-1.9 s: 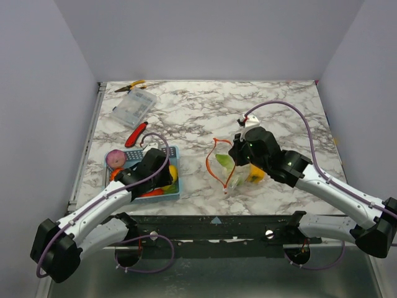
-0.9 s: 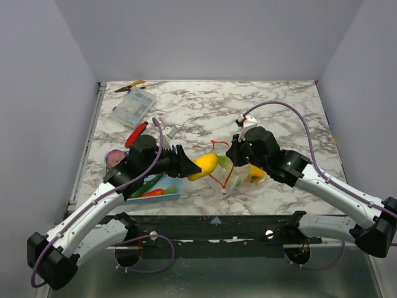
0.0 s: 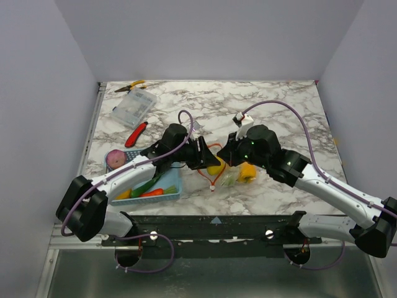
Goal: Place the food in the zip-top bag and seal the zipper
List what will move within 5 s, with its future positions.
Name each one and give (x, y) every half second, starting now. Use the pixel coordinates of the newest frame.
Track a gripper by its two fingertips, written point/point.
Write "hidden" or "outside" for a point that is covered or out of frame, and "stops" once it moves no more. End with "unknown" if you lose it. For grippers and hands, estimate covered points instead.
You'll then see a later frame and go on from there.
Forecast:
purple onion: (116, 159) (116, 159) (116, 159) (116, 159) (116, 159) (116, 159) (117, 159) (116, 159) hidden (190, 160) (204, 169)
robot's left gripper: (213, 165)/(220, 163) (224, 159)/(230, 156) (216, 160)/(228, 154) (202, 159)/(213, 159) (154, 164)/(174, 160) (115, 163)/(135, 149) (108, 169)/(120, 150) (112, 168)/(121, 153) (123, 155)/(134, 142) (185, 157)/(193, 163) (207, 168)/(214, 173)

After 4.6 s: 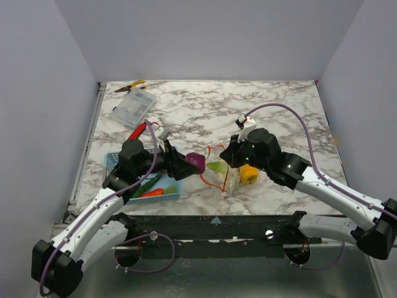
yellow mango: hidden hidden hidden hidden hidden (220, 159) (223, 160) (228, 157) (230, 157) (228, 159) (220, 161)
purple onion: (195, 163) (207, 171) (219, 179) (224, 181) (227, 182) (230, 184) (230, 185) (232, 183) (232, 182) (229, 183) (226, 186)
yellow bell pepper: (248, 174) (246, 174) (244, 174) (242, 174) (240, 173) hidden hidden (239, 174) (243, 175) (242, 176) (235, 177)
robot's left gripper: (193, 161)/(200, 168) (210, 167)/(217, 172) (214, 167)/(226, 171) (198, 162)/(211, 166) (201, 175)/(204, 176) (219, 163)/(219, 163) (216, 165)/(217, 165) (213, 168)/(213, 168) (210, 168)/(211, 168) (205, 168)/(205, 168) (205, 168)/(209, 169)
robot's right gripper: (221, 154)/(221, 154) (218, 154)/(218, 154) (219, 154)/(219, 154) (220, 153)/(220, 153) (222, 153)/(222, 153) (230, 149)/(230, 149) (237, 149)/(237, 149) (238, 150)/(238, 150) (238, 148)/(238, 148) (235, 150)/(235, 150) (225, 151)/(225, 151)

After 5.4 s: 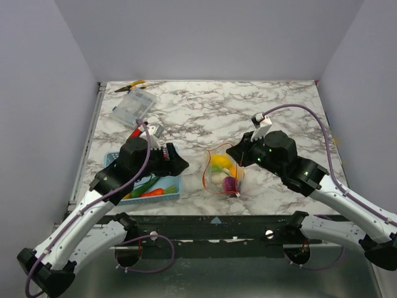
green cucumber: (146, 186) (146, 186) (148, 185) (149, 187) (150, 185) (147, 181) (146, 169) (162, 146) (197, 152) (214, 157) (222, 167)
robot's left gripper: (173, 163)/(188, 163) (139, 183)/(156, 168) (139, 193)/(148, 175) (142, 194)/(148, 177) (145, 191)/(148, 181) (144, 183)/(146, 178) (136, 168)/(138, 162) (155, 139)/(158, 137) (207, 150)/(208, 156) (220, 157)/(221, 163) (215, 145)/(225, 167)

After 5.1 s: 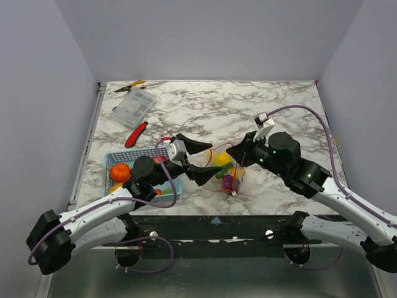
small orange pumpkin: (120, 173) (120, 173) hidden (121, 173) (122, 174) (122, 174) (122, 169) (142, 162) (184, 160) (213, 161) (215, 161)
robot's left gripper: (212, 145)/(222, 166) (189, 146)/(203, 160) (125, 152)/(148, 143) (115, 178)/(128, 158) (115, 181)/(124, 161) (118, 184)/(126, 164) (118, 179)/(125, 161) (131, 156)/(141, 142) (200, 147)/(202, 162) (209, 154)/(218, 173) (208, 157)/(221, 173)

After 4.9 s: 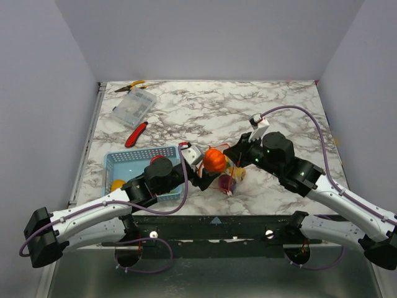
clear zip-top bag with orange zipper: (223, 170) (224, 171) (220, 169) (220, 171) (219, 170) (218, 170) (217, 170) (217, 169) (214, 162) (213, 162) (211, 159)
yellow mango: (223, 163) hidden hidden (222, 161) (219, 162) (214, 163) (210, 164) hidden hidden hidden hidden
purple onion: (227, 183) (223, 186) (218, 184) (227, 186) (226, 187) (224, 187) (221, 188) (226, 185) (228, 173) stops
green cucumber: (223, 169) hidden hidden (217, 177) (217, 176) (217, 175) (218, 175) (217, 172) (214, 163) hidden (214, 158)
small orange pumpkin: (215, 160) (218, 165) (214, 161) (215, 170) (215, 168) (215, 166) (215, 163) (212, 162) (201, 150) (204, 150) (207, 148)
robot's left gripper: (207, 155)/(220, 171) (209, 159)/(222, 175) (208, 148)/(227, 163) (187, 158)/(201, 165) (196, 180)/(205, 185) (216, 181)/(216, 181) (209, 175)/(210, 175) (212, 163)/(212, 163) (214, 157)/(214, 157) (211, 160)/(211, 159) (210, 153)/(210, 153)
robot's right gripper: (224, 151)/(224, 151) (222, 151)/(222, 151) (222, 150)/(222, 150) (221, 151)/(221, 151) (220, 152)/(220, 152) (225, 146)/(225, 146) (221, 152)/(221, 152) (215, 151)/(215, 151) (205, 150)/(205, 150) (202, 158)/(205, 156) (220, 171)/(232, 157)

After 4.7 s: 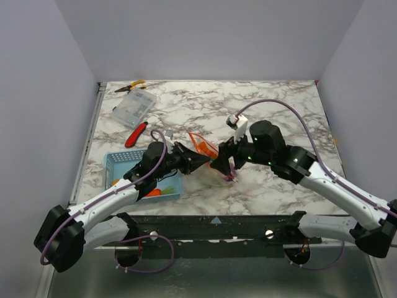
clear zip-top bag with orange zipper: (212, 160) (211, 158) (211, 158) (213, 161) (214, 163) (214, 165) (215, 166) stops
robot's left gripper: (209, 157)/(210, 157) (210, 151)/(210, 151) (209, 149)/(210, 147) (196, 126)/(205, 135) (215, 143)/(217, 163) (220, 149)/(219, 165) (220, 158)/(220, 158) (219, 160)/(219, 160) (220, 161)/(220, 162) (220, 162)/(220, 163) (219, 165)/(219, 165)
robot's right gripper: (211, 164)/(223, 153) (222, 163)/(235, 152) (224, 159)/(227, 155) (221, 157)/(222, 157) (219, 159)/(220, 158) (219, 163)/(220, 162) (220, 161)/(221, 159) (231, 162)/(237, 156) (233, 166)/(236, 163) (235, 168)/(236, 167) (232, 168)/(232, 168)

